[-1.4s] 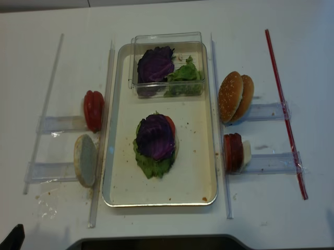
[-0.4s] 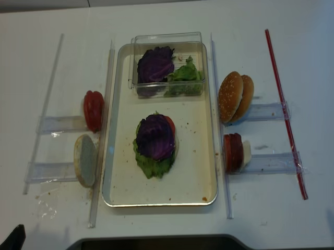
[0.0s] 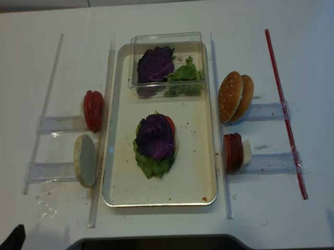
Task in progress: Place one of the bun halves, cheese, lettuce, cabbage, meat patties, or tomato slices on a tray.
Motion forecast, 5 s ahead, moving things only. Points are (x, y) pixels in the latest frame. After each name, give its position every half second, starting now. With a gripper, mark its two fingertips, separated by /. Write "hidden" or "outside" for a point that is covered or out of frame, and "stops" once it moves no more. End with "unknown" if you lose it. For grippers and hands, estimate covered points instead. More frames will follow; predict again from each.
right gripper: outside outside outside outside outside outside (304, 68)/(330, 73) (277, 61)/(301, 67) (251, 54)/(272, 62) (238, 60)/(257, 68) (232, 68)/(250, 77)

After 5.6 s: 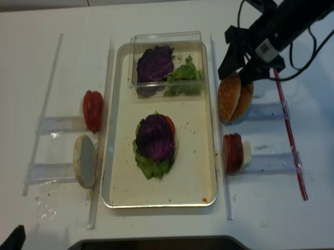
sesame bun top: (230, 97) (228, 98) (228, 98) (228, 98) (228, 98) (228, 95) (228, 90) (227, 87) (228, 85) (227, 83) (220, 79)
golden bun half: (241, 98) (241, 99) (241, 99) (240, 99) (240, 99) (240, 98) (241, 94) (242, 95) (241, 94) (238, 91) (235, 89)
right gripper: (220, 78)/(240, 86) (220, 86)/(239, 91) (223, 90)/(238, 93) (225, 92)/(238, 94) (225, 92)/(237, 93) (224, 89)/(237, 91) (225, 84)/(237, 85) (224, 81)/(237, 82) (225, 79)/(238, 80) (224, 78)/(237, 79) (217, 74)/(230, 76)

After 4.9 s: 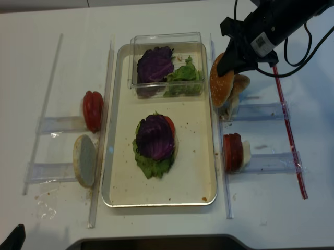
sesame bun top: (222, 80) (214, 75) (203, 100) (198, 110) (177, 110) (169, 104) (165, 97) (156, 116) (153, 120) (153, 127) (154, 131)
right gripper: (219, 75)/(232, 77) (212, 70)/(224, 73) (202, 93)/(214, 98) (198, 102)/(209, 108) (178, 101)/(189, 108) (170, 95)/(181, 103) (165, 88)/(176, 96) (156, 106)/(167, 113) (153, 111)/(164, 118) (154, 119)/(165, 125) (153, 121)/(168, 129)

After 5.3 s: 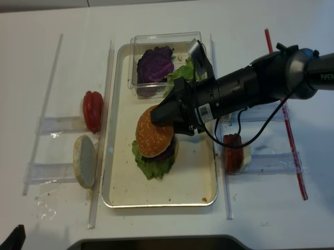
right gripper: (151, 119)/(170, 131) (149, 114)/(171, 132) (154, 106)/(174, 126) (159, 99)/(177, 121) (163, 89)/(179, 112) (162, 70)/(181, 92) (161, 51)/(183, 70) (179, 47)/(205, 56) (204, 52)/(234, 51) (229, 58)/(263, 47) (241, 59)/(277, 45)

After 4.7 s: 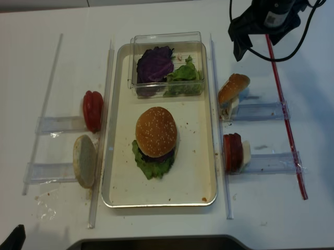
right gripper: (238, 60)/(273, 45) (243, 58)/(279, 45) (256, 52)/(294, 43) (282, 45)/(324, 40) (289, 60)/(333, 57) (303, 100)/(333, 101) (319, 136)/(333, 141) outside outside outside outside

